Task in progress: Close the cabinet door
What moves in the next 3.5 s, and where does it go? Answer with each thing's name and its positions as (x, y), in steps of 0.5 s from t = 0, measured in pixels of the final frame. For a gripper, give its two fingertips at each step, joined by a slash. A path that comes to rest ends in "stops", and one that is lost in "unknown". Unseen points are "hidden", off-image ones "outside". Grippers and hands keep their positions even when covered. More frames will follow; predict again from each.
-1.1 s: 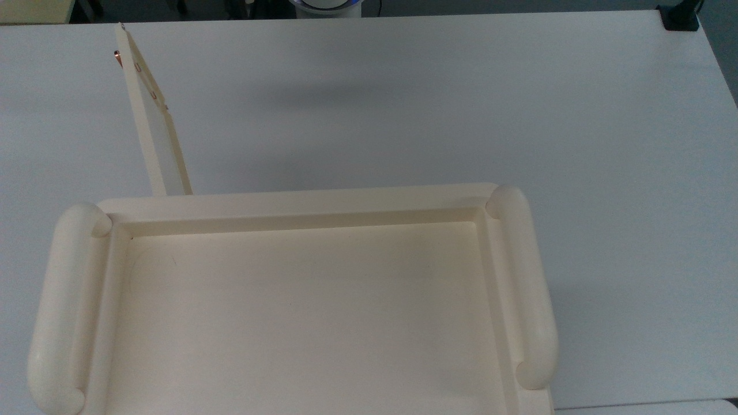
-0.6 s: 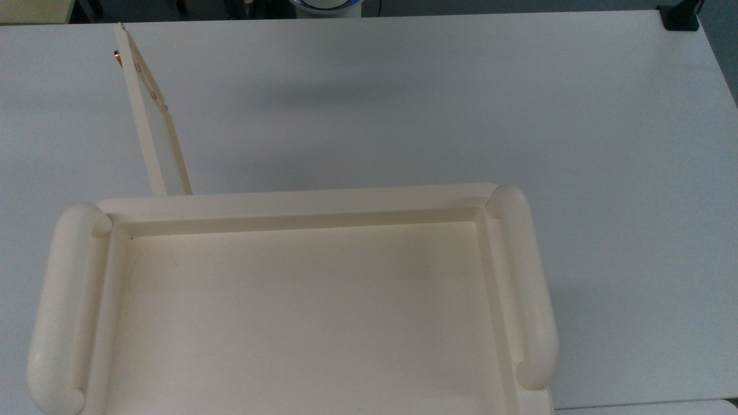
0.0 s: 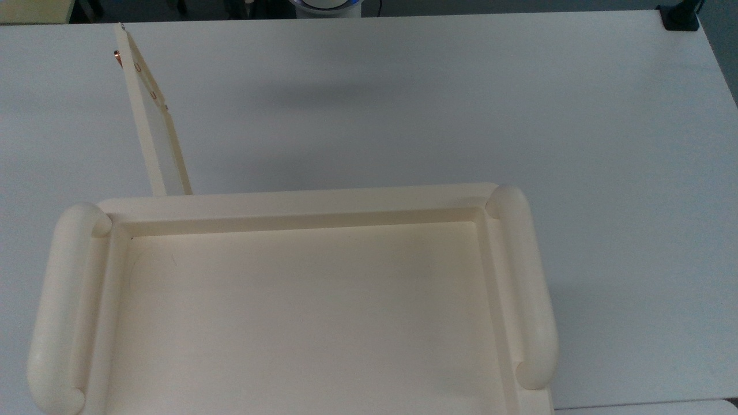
cream cabinet door: (156, 128) (156, 128) (156, 128) (156, 128) (156, 128) (156, 128) (194, 128) (256, 142)
black robot gripper: outside (231, 18)/(236, 17) (190, 22)/(196, 21) (155, 18)/(162, 16) (106, 33)/(112, 31) (69, 86)/(78, 82) (120, 111)/(129, 108) (205, 126)/(215, 123)

